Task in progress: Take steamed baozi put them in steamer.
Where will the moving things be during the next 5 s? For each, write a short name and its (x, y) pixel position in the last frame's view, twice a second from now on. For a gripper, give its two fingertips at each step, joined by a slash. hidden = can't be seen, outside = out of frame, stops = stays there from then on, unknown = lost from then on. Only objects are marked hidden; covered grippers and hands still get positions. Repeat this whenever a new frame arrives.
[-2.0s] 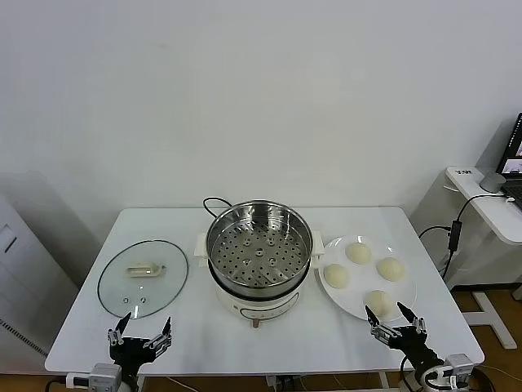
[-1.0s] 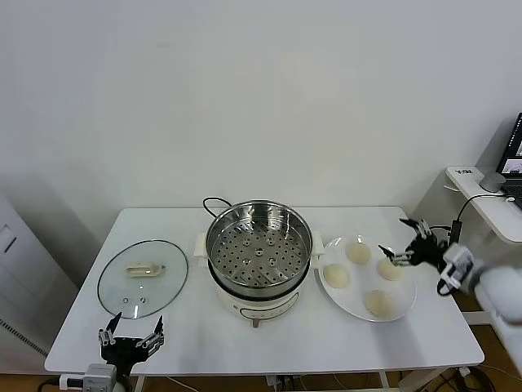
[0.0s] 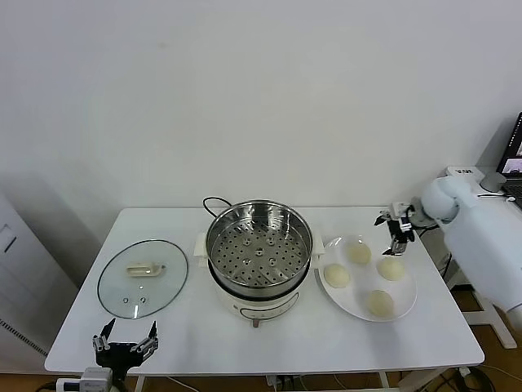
white steamed baozi: (359, 252) (359, 252) (359, 252) (359, 252) (360, 251) (348, 230) (321, 210) (284, 212) (261, 218) (253, 221) (254, 223)
robot's left gripper: (116, 323)/(154, 324) (116, 325)/(154, 326) (118, 327)/(156, 328) (121, 327)/(159, 328) (121, 327)/(159, 329) (125, 325)/(163, 327) (133, 321)/(170, 323) (135, 321)/(172, 324) stops
robot's right gripper: (374, 233)/(381, 260) (367, 242)/(373, 268) (361, 243)/(366, 268) (360, 242)/(364, 267) (362, 246)/(365, 261) (354, 220)/(356, 233) (304, 194)/(313, 206) (272, 207)/(285, 214) (252, 219)/(266, 224) (248, 221)/(261, 226) (246, 221)/(265, 228)

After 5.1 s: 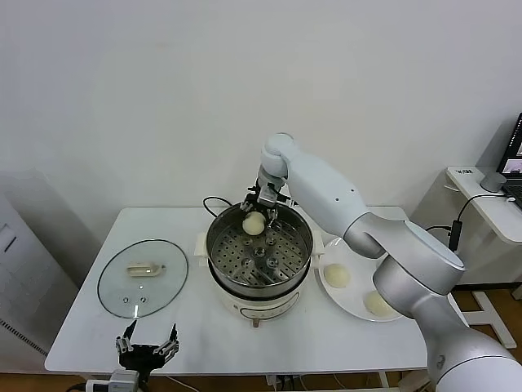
white steamed baozi: (336, 275) (336, 275) (336, 275) (336, 275) (336, 275) (336, 275) (336, 275) (336, 275) (335, 275) (337, 271) (338, 243)
robot's left gripper: (137, 324)/(174, 326) (138, 324)/(175, 326) (141, 321)/(177, 324) (135, 320)/(172, 322) (130, 324)/(168, 325) (127, 329)/(164, 330) (127, 330)/(164, 331) (127, 331)/(165, 332) (128, 331)/(165, 332) (130, 330)/(167, 332) (132, 322)/(170, 324)
robot's right gripper: (246, 220)/(268, 228) (248, 215)/(276, 226) (276, 173)/(300, 194) (335, 179)/(342, 206) (346, 228)/(352, 254) (338, 253)/(344, 280) (339, 261)/(344, 287) (337, 264)/(342, 290) (338, 268)/(341, 289) (341, 266)/(343, 280) (348, 232)/(351, 246)

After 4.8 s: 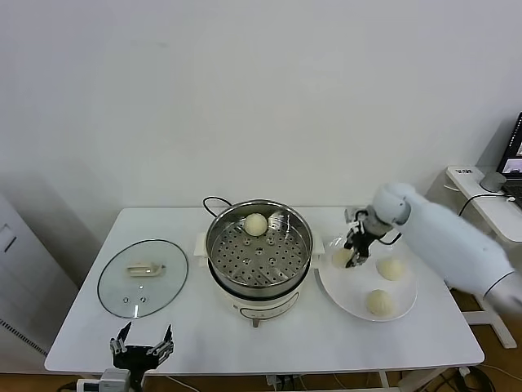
white steamed baozi: (343, 258) (332, 220) (272, 226) (248, 238) (224, 250) stops
robot's left gripper: (132, 326)/(169, 328) (128, 316)/(166, 317) (126, 310)/(164, 310) (130, 308)/(168, 309) (130, 309)/(168, 309) (131, 310)/(170, 310) (133, 311)/(170, 311) (130, 314)/(168, 314) (132, 316)/(170, 315) stops
robot's right gripper: (349, 250)/(351, 264) (331, 217)/(333, 231) (275, 226)/(277, 240) (238, 239)/(239, 254) (229, 247)/(230, 262) (233, 236)/(234, 262) (270, 198)/(272, 226) (353, 187)/(357, 215) (368, 232)/(377, 260) (368, 266)/(379, 293) (371, 280)/(383, 308)

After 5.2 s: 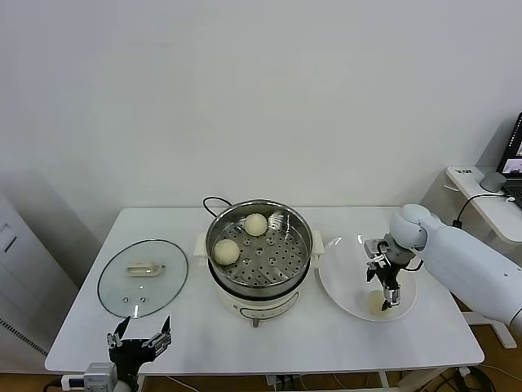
white steamed baozi: (378, 302) (378, 302) (379, 301) (381, 300) (372, 269) (334, 238) (288, 236) (265, 260) (266, 272) stops
robot's left gripper: (131, 320)/(168, 319) (131, 321)/(168, 320) (131, 322)/(168, 321) (133, 323)/(169, 322) (133, 320)/(170, 319) (131, 311)/(168, 311) (131, 310)/(168, 309) (134, 310)/(171, 310) (135, 312)/(172, 312) (136, 313)/(173, 313) (137, 315)/(174, 316)
robot's right gripper: (372, 283)/(384, 311) (371, 287)/(383, 314) (374, 290)/(384, 315) (379, 294)/(385, 308) (375, 271)/(381, 284) (334, 215)/(340, 228) (279, 237)/(291, 247) (259, 266)/(275, 268) (260, 277)/(276, 276) (261, 282)/(282, 281) (259, 261)/(293, 265)

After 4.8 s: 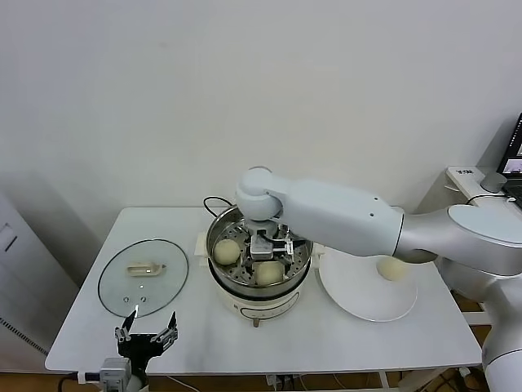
white steamed baozi: (391, 268) (391, 268) (391, 268) (391, 268) (391, 268) (391, 268) (391, 268) (391, 268) (386, 264) (362, 245) (338, 226)
robot's left gripper: (136, 314)/(173, 315) (139, 314)/(175, 314) (143, 317)/(179, 318) (140, 322)/(177, 322) (136, 324)/(173, 324) (135, 326)/(172, 326) (136, 326)/(173, 326) (137, 327)/(174, 327) (138, 327)/(174, 327) (137, 325)/(174, 325) (135, 315)/(172, 316)
robot's right gripper: (256, 277)/(287, 278) (286, 221)/(317, 238) (369, 187)/(381, 216) (394, 220)/(402, 247) (391, 243)/(401, 269) (387, 250)/(398, 275) (390, 255)/(399, 280) (389, 257)/(397, 282) (390, 261)/(396, 280) (391, 251)/(394, 264) (355, 211)/(357, 225)

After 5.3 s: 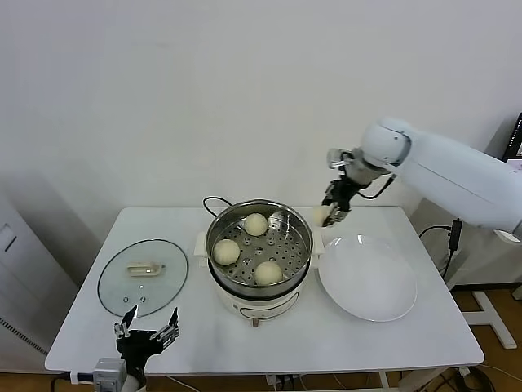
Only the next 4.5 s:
white steamed baozi: (323, 215) (298, 228) (282, 236) (283, 239) stops
robot's left gripper: (137, 310)/(175, 311) (138, 307)/(176, 307) (140, 307)/(177, 308) (140, 307)/(177, 308) (140, 305)/(177, 306) (137, 303)/(174, 303) (134, 292)/(171, 292) (113, 272)/(150, 278) (101, 252)/(118, 272) (123, 252)/(127, 273)
robot's right gripper: (326, 213)/(328, 227) (296, 226)/(297, 240) (288, 234)/(289, 247) (288, 235)/(289, 251) (290, 221)/(291, 248) (277, 176)/(271, 204) (297, 148)/(277, 170) (346, 190)/(320, 196) (374, 233)/(348, 234) (384, 260)/(358, 259)

